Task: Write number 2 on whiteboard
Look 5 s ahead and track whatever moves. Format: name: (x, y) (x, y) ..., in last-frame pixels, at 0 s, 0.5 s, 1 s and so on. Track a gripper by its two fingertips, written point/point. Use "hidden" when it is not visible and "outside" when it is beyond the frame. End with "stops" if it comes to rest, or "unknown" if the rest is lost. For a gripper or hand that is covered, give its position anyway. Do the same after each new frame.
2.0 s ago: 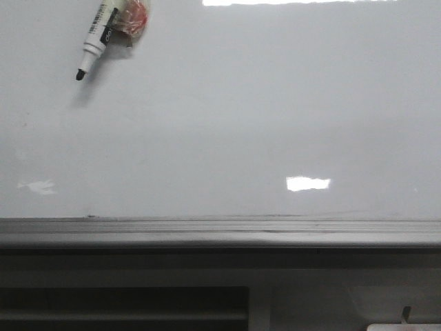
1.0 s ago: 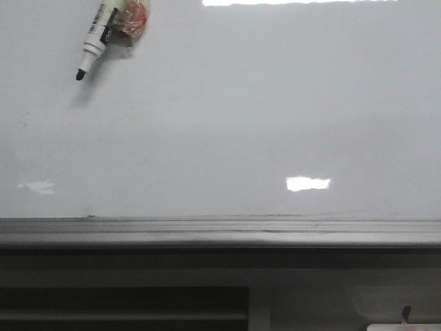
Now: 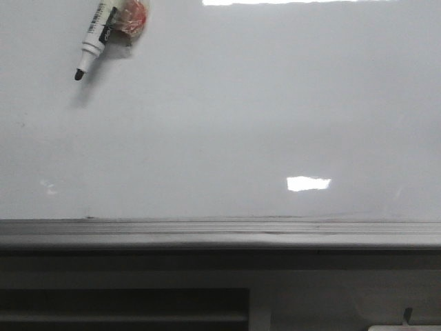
black-tipped marker with taped red magnet: (110, 28) (110, 28) (110, 28) (110, 28) (107, 28) (104, 29) (147, 45) (202, 48) (228, 37) (230, 35) (227, 24)
left gripper: outside outside outside (130, 8)/(83, 17) (123, 14)/(105, 15) (119, 21)/(108, 20) (157, 44)/(145, 39) (212, 53)/(197, 46) (238, 38)/(224, 32) (241, 36)/(227, 30) (241, 35)/(227, 30)
right gripper: outside outside outside outside outside outside outside outside (316, 0)/(306, 8) (299, 0)/(289, 15) (293, 0)/(287, 8)

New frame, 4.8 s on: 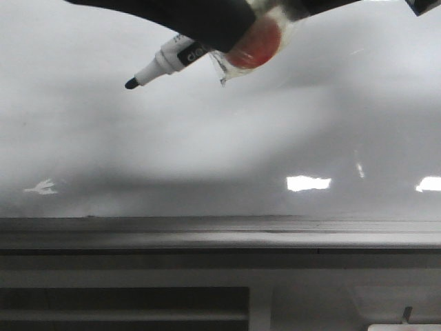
black-tipped marker with taped red magnet: (229, 34) (224, 8) hidden hidden hidden (256, 1) (244, 1) hidden (318, 15) (309, 58) (325, 79)
right gripper: (293, 0)/(287, 8) outside outside outside outside outside outside outside (344, 0)/(362, 3) (331, 42)/(348, 46) (352, 62)/(367, 69)

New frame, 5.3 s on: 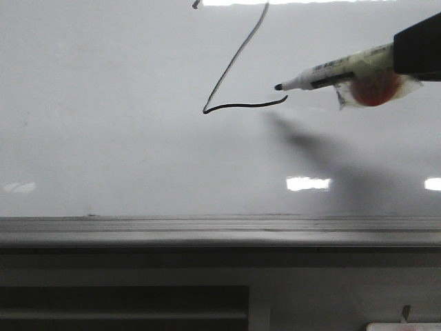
black-tipped marker with taped red magnet: (357, 72) hidden hidden hidden (152, 26) (119, 16) (100, 10) hidden (41, 7) (45, 6) (47, 7)
left gripper: outside outside outside outside (187, 40)/(157, 30) (155, 22)/(133, 17) (135, 12)/(118, 8) outside outside outside outside
right gripper: (395, 54)/(410, 66) outside outside outside (252, 0)/(243, 0) outside outside outside outside outside outside

